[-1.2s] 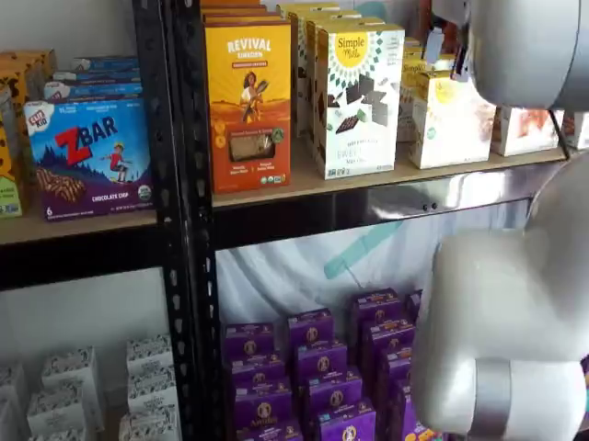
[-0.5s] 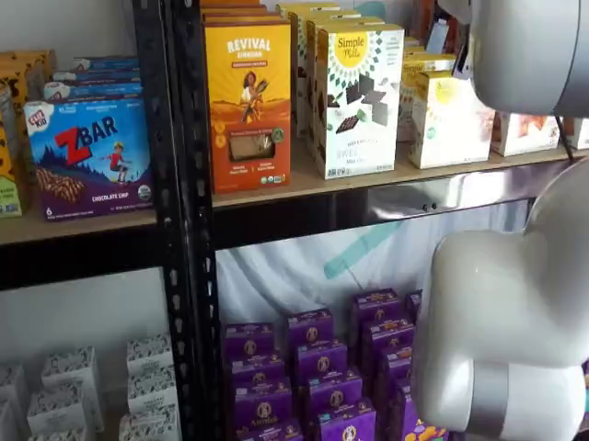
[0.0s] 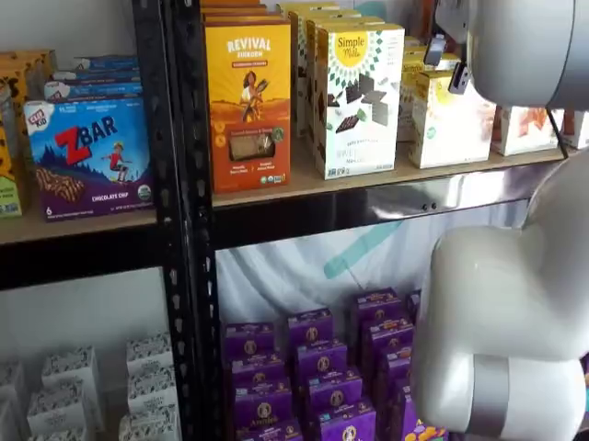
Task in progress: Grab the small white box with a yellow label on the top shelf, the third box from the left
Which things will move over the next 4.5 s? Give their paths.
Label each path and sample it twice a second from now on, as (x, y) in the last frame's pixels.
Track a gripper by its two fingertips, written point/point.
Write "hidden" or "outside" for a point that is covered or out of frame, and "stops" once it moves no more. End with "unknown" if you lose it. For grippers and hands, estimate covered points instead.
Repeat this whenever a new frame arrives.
robot gripper: (430, 65)/(456, 94) (429, 72)/(454, 100) (431, 75)/(458, 101) (433, 77)/(460, 102) (434, 78)/(456, 105) (435, 80)/(453, 107) (437, 83)/(451, 107) (439, 85)/(449, 107) (441, 85)/(450, 107) (445, 88)/(454, 109)

